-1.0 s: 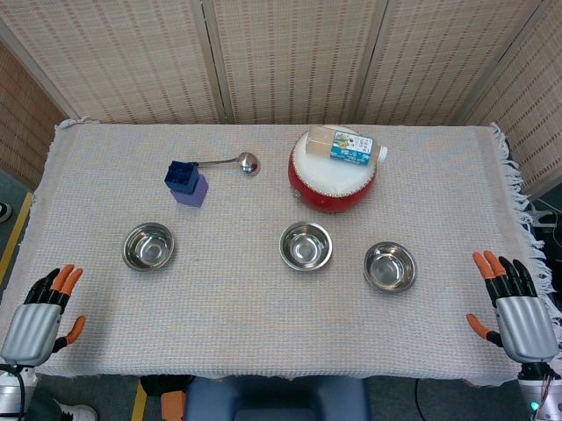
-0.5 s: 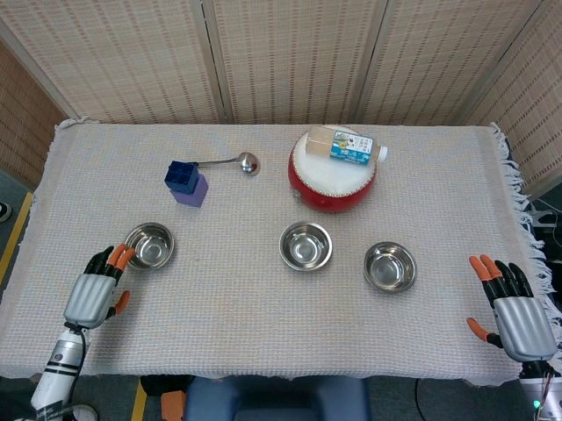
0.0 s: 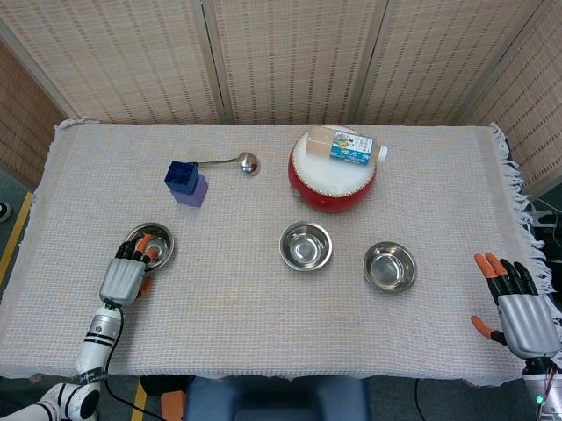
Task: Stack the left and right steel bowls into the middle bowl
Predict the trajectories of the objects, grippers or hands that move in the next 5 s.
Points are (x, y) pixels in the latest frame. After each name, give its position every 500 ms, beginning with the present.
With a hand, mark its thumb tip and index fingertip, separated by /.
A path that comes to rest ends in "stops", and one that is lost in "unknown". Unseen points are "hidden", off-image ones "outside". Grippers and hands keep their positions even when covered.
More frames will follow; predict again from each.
steel bowl: (148, 246) (183, 234) (258, 228) (299, 243) (308, 245) stops
steel bowl: (390, 268) (390, 268) (390, 268) (390, 268) (390, 268) (390, 268) (388, 268) (373, 263) (329, 244) (305, 245) (305, 245)
left robot hand: (148, 279)/(155, 253) (172, 258)/(175, 244) (241, 252)/(244, 237) (281, 265)/(289, 249) (283, 270)/(299, 243) (241, 268)/(254, 229) (167, 262)/(172, 221) (148, 260)/(149, 218) (132, 258)/(130, 215) (113, 275)/(109, 230) (104, 299)/(102, 253)
right robot hand: (473, 318)/(477, 255) (472, 320)/(474, 257) (477, 321)/(481, 257) (485, 320)/(492, 255) (477, 322)/(480, 258) (438, 320)/(429, 267) (395, 304)/(389, 283) (378, 292)/(375, 273) (337, 275)/(329, 250) (355, 283)/(340, 232) (410, 295)/(402, 234)

